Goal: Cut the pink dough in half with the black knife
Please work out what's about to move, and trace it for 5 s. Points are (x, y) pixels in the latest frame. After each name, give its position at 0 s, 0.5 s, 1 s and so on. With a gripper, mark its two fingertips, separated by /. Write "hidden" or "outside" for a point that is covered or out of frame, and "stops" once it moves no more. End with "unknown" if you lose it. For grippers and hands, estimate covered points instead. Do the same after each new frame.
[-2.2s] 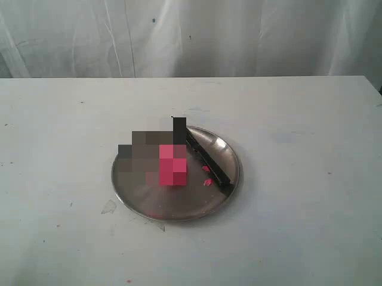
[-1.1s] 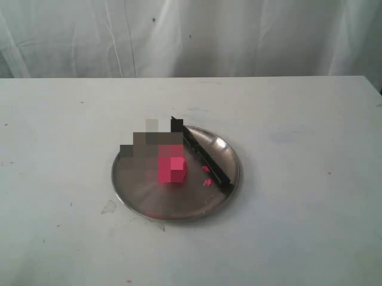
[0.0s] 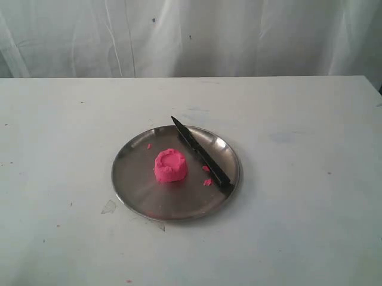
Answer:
black knife: (202, 153) (202, 153) (202, 153) (202, 153) (202, 153) (202, 153) (202, 153) (212, 162) (222, 173) (226, 183) (230, 192)
robot's right gripper: outside outside (273, 137)/(273, 137) (234, 139)/(243, 136) (206, 157)/(222, 145) (204, 166)/(220, 152) (198, 171)/(215, 159) (206, 160)/(215, 154) (230, 196)/(239, 189) (234, 206)/(244, 199) (232, 207)/(246, 198)

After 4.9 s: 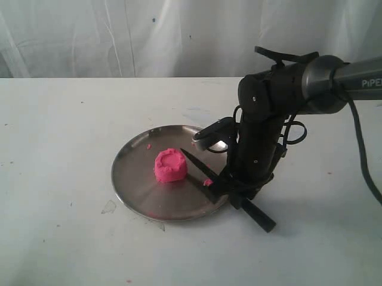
black knife: (230, 192) (230, 192) (230, 192) (230, 192) (230, 192) (230, 192) (230, 192) (228, 195) (229, 184) (241, 145) (281, 100)
robot's right gripper: (232, 207)/(245, 198) (233, 192)/(247, 182) (236, 189)/(249, 186) (244, 216)/(258, 203) (237, 199)/(255, 188) (232, 181)/(245, 185) (230, 198)/(241, 200) (223, 206)/(232, 207) (226, 217)/(230, 217) (238, 161)/(243, 159) (271, 126)/(280, 124)

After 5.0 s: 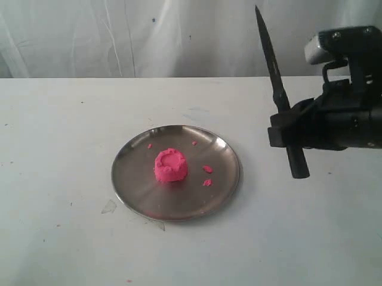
black knife: (281, 100) (270, 123) (263, 145) (271, 159) (263, 163) (241, 161) (231, 172) (218, 177) (215, 179) (212, 175) (200, 156)
robot's left gripper: outside outside outside (87, 170)/(89, 171) (124, 171)/(125, 172) (141, 181)/(143, 183) (154, 126)/(155, 127) (134, 98)/(136, 98) (137, 153)/(139, 153) (144, 123)/(146, 124) (150, 124)/(151, 125)
robot's right gripper: (271, 126)/(280, 124) (260, 143)/(269, 141) (251, 172)/(259, 169) (281, 179)/(289, 175) (258, 177)/(265, 173) (238, 177)/(245, 174) (237, 184)/(244, 180) (220, 195)/(226, 189) (216, 194)/(222, 189) (214, 191)/(219, 185) (203, 169)/(208, 164)

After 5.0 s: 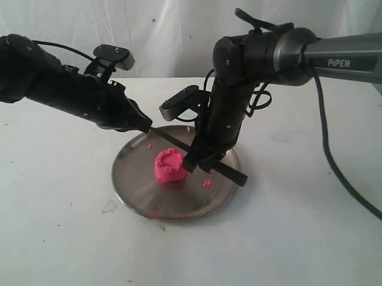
black knife: (200, 156) (198, 160) (196, 155) (194, 151) (193, 153) (192, 148) (195, 139) (197, 149) (199, 158) (200, 163) (199, 164)
robot's left gripper: (150, 124)/(151, 125) (160, 116)/(161, 116) (154, 128)/(155, 128) (155, 132)/(156, 132) (162, 111)/(163, 111) (170, 144)/(171, 144) (175, 186)/(176, 185) (168, 174)/(169, 172) (162, 148)/(164, 148) (139, 109)/(141, 108) (150, 119)/(151, 120)
robot's right gripper: (203, 169)/(208, 164) (202, 174)/(206, 169) (198, 180)/(203, 175) (196, 162)/(202, 157) (196, 162)/(201, 157) (193, 158)/(198, 153) (195, 151)/(201, 147) (196, 155)/(202, 151) (203, 175)/(208, 170) (202, 170)/(207, 165) (204, 174)/(208, 169)

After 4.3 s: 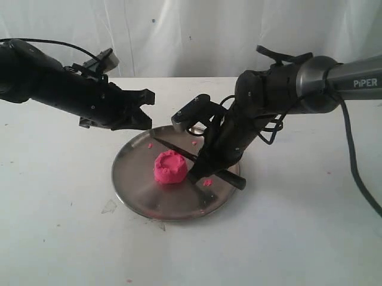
black knife: (201, 162) (199, 163) (198, 165) (197, 168) (197, 171) (197, 175) stops
robot's left gripper: (150, 125)/(152, 124) (139, 109)/(141, 110) (163, 131)/(164, 132) (163, 143)/(165, 144) (162, 148)/(164, 149) (157, 147)/(158, 148) (152, 153)/(154, 154) (157, 125)/(159, 126) (151, 154)/(152, 155) (149, 155)/(150, 156) (150, 116)/(152, 117)
robot's right gripper: (203, 175)/(209, 170) (206, 171)/(211, 165) (202, 179)/(207, 174) (201, 180)/(206, 175) (201, 184)/(206, 178) (202, 188)/(206, 183) stops

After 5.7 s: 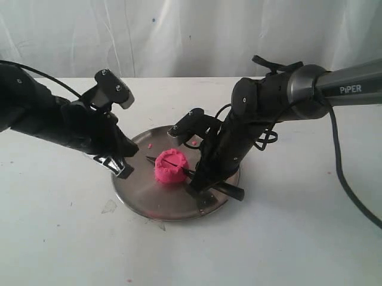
robot's left gripper: (135, 149)/(136, 151) (140, 153)/(142, 154) (153, 156)/(154, 156) (162, 151)/(164, 151) (163, 152)/(164, 153) (162, 150)/(163, 150) (160, 153)/(161, 154) (158, 154)/(159, 155) (157, 151)/(158, 151) (129, 92)/(130, 93) (93, 149)/(95, 149)

